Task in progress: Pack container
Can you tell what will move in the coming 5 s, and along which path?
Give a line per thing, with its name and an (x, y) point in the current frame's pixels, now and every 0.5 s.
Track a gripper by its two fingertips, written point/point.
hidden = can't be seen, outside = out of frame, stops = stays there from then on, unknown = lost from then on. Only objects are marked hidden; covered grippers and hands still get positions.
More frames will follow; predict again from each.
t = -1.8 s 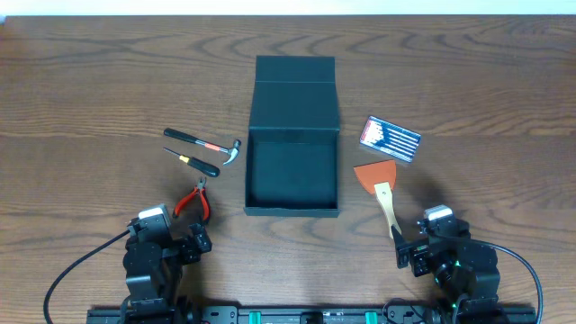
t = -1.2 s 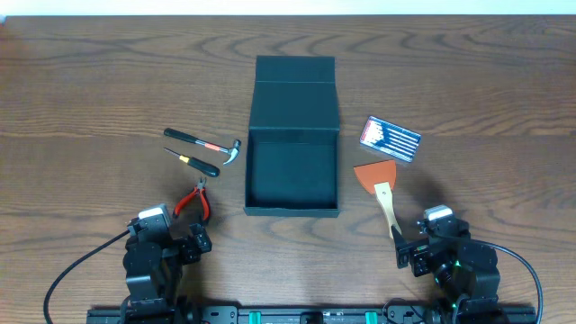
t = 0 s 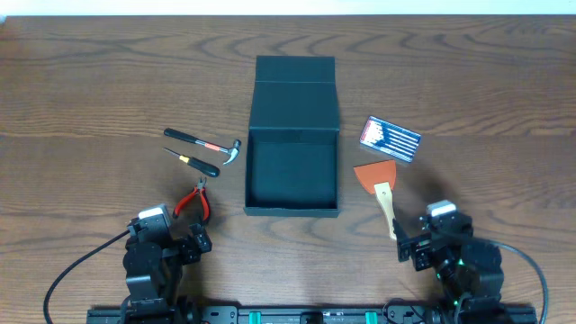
orange scraper with wooden handle: (381, 194) (381, 194) (381, 194) (381, 194) (381, 194) (381, 194) (380, 196) (364, 183) (328, 149) (301, 153) (287, 160)
robot's right gripper: (395, 222)/(439, 208) (403, 158)/(453, 143) (368, 170)/(410, 162) (371, 194)/(411, 188) (375, 221)/(411, 218) (381, 221)/(408, 218) (386, 216)/(390, 216) (377, 215)/(381, 215) (337, 176)/(342, 174) (309, 167)/(312, 164) (305, 182)/(309, 178)

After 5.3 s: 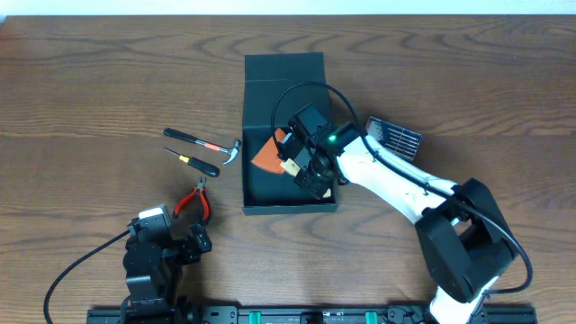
blue precision screwdriver pack: (391, 139) (391, 139) hidden hidden hidden (392, 136) (395, 130) (396, 128) (397, 126) (395, 127) (391, 130)
robot's right gripper: (308, 186)/(313, 180) (302, 192)/(315, 175) (296, 136)/(332, 102) (383, 104)/(422, 69) (378, 146)/(406, 117) (378, 157)/(402, 130) (384, 148)/(408, 121) (392, 139)/(417, 109) (392, 138)/(417, 110) (390, 137)/(416, 113) (385, 145)/(411, 122)

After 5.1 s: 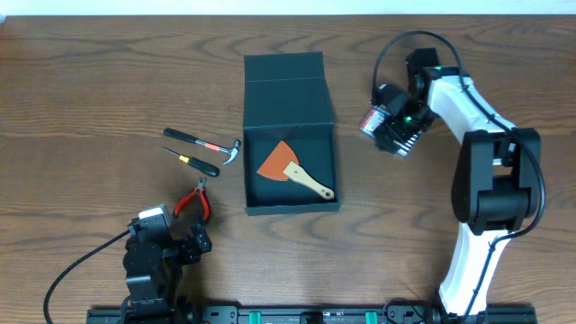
blue precision screwdriver pack: (391, 131) (380, 139) (371, 146) (368, 146) (368, 141) (370, 133) (359, 119) (324, 136) (286, 159) (285, 168) (284, 171)
robot's right gripper: (381, 147)/(407, 125) (358, 158)/(386, 140) (358, 158)/(381, 144) (359, 157)/(380, 144) (359, 153)/(380, 140) (360, 145)/(381, 131) (354, 126)/(377, 108) (290, 151)/(306, 125) (281, 172)/(295, 147) (283, 183)/(295, 161) (278, 188)/(297, 155)

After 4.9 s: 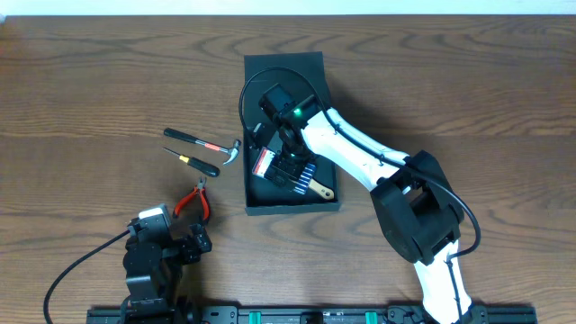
robot's left gripper: (153, 224)/(199, 216) (153, 224)/(199, 216) (153, 224)/(199, 216) (153, 223)/(199, 216) (153, 224)/(199, 216) (153, 224)/(199, 216) (153, 223)/(199, 216) (133, 173)/(186, 167) (163, 155)/(209, 148) (181, 191)/(221, 176) (196, 206)/(234, 192)
robot's right gripper: (278, 188)/(297, 155) (275, 178)/(294, 143) (345, 126)/(386, 89) (396, 189)/(446, 162) (408, 225)/(460, 204) (408, 236)/(458, 216) (408, 244)/(457, 224) stops

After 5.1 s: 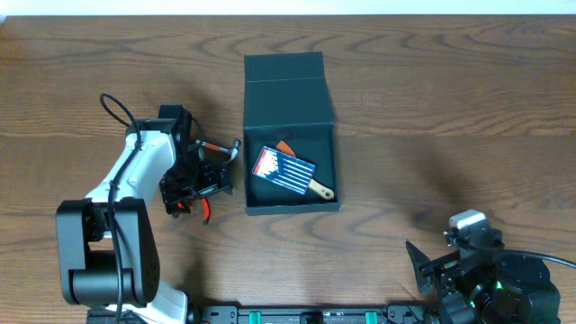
red-handled pliers: (194, 201) (194, 201) (194, 201) (194, 201) (194, 199) (191, 194) (190, 192) hidden (297, 157) (299, 168) (289, 178)
robot's left gripper: (194, 208)/(233, 193) (191, 215)/(230, 199) (193, 216)/(224, 202) (194, 216)/(221, 204) (202, 214)/(214, 209) (208, 209)/(209, 209) (199, 179)/(199, 179) (262, 144)/(262, 143) (316, 148)/(317, 148) (317, 160)/(317, 159) (310, 166)/(311, 165)

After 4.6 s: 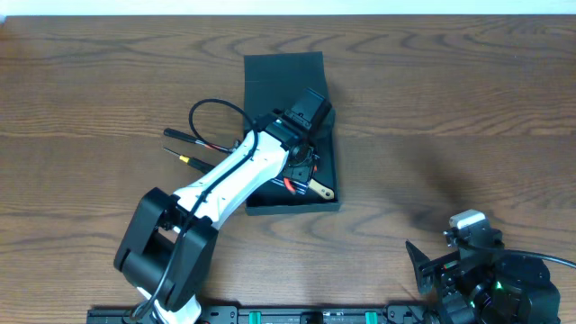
red-handled pliers: (300, 171) (286, 180) (272, 188) stops
robot's left gripper: (314, 164)/(315, 163) (309, 166)/(310, 163) (308, 166)/(310, 158) (200, 132)/(223, 88) (151, 170)/(173, 126) (178, 186)/(194, 147) (189, 188)/(205, 152) (195, 187)/(208, 155) (201, 177)/(205, 166) (196, 161)/(199, 153) (194, 166)/(203, 145)

